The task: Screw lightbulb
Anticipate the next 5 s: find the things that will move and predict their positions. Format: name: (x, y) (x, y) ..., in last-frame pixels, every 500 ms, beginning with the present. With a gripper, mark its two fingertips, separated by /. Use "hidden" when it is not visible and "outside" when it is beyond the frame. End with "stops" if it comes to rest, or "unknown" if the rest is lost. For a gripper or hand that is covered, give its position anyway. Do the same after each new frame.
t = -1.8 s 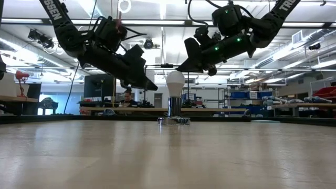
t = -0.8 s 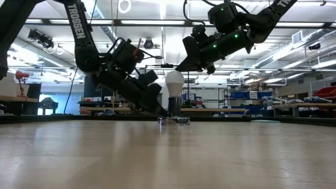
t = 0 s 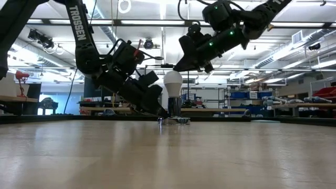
white lightbulb: (173, 85) (173, 85) (174, 85) (175, 85) (176, 85) (178, 85) (179, 85) (180, 86) (178, 85) stops
robot's right gripper: (174, 71)/(175, 72) (173, 70)/(174, 70) (176, 69)/(177, 69) (176, 66)/(177, 67) (176, 68)/(176, 68) (177, 68)/(177, 68) (179, 66)/(179, 66) (180, 66)/(181, 66) (183, 70)/(183, 70) (177, 71)/(177, 72) (175, 69)/(175, 69)

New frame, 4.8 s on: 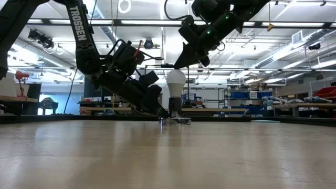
white lightbulb: (176, 85) (176, 85) (176, 85) (177, 85) (177, 85) (177, 84) (178, 84) (184, 83) stops
chrome lamp socket: (175, 112) (175, 112) (175, 112) (175, 112) (175, 112) (176, 112) (178, 112) (183, 112) stops
robot's left gripper: (167, 118)/(168, 118) (167, 118)/(168, 118) (167, 118)/(168, 118) (167, 118)/(167, 118) (168, 118)/(168, 118) (169, 118)/(169, 118) (171, 117)/(171, 117) (177, 121)/(177, 121) stops
robot's right gripper: (174, 68)/(174, 69) (176, 70)/(176, 71) (176, 70)/(176, 71) (174, 66)/(175, 67) (177, 46)/(179, 48) (179, 64)/(181, 67) (181, 64)/(181, 67) (183, 68)/(182, 71) (184, 70)/(183, 73) (181, 73)/(185, 78) (181, 64)/(180, 67)

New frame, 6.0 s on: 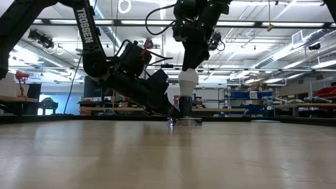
robot's right gripper: (185, 74)/(188, 77) (182, 74)/(186, 78) (179, 73)/(180, 75) (179, 74)/(181, 75) (176, 66)/(177, 68) (186, 65)/(182, 67) (186, 65)/(182, 67) (185, 65)/(182, 68) (185, 65)/(186, 69) (184, 70)/(184, 74) (184, 73)/(189, 77)

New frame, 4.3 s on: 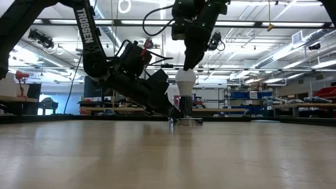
robot's right gripper: (185, 70)/(185, 74) (184, 72)/(187, 75) (185, 71)/(188, 75) (186, 72)/(181, 74) (179, 74)/(186, 78) (178, 69)/(182, 72) (186, 72)/(183, 74) (180, 73)/(185, 77) (178, 63)/(181, 68) (187, 71)/(181, 73) (181, 72)/(184, 74)

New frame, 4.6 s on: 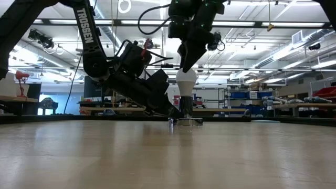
robot's right gripper: (185, 72)/(180, 74) (180, 72)/(185, 75) (175, 64)/(176, 66) (189, 75)/(183, 76) (185, 77)/(193, 81) (184, 67)/(184, 69) (183, 73)/(181, 75) (179, 75)/(187, 79) (179, 63)/(178, 66) (186, 75)/(180, 76) (183, 80)/(188, 82)

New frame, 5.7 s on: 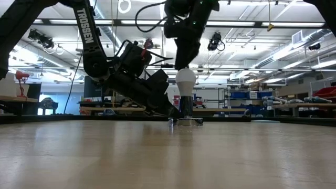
robot's right gripper: (176, 68)/(179, 71) (186, 79)/(180, 80) (179, 79)/(187, 83) (176, 70)/(177, 73) (187, 78)/(181, 80) (179, 79)/(188, 84) (183, 69)/(179, 73) (187, 77)/(181, 80) (186, 89)/(193, 91) (179, 76)/(181, 78) (183, 78)/(183, 79)

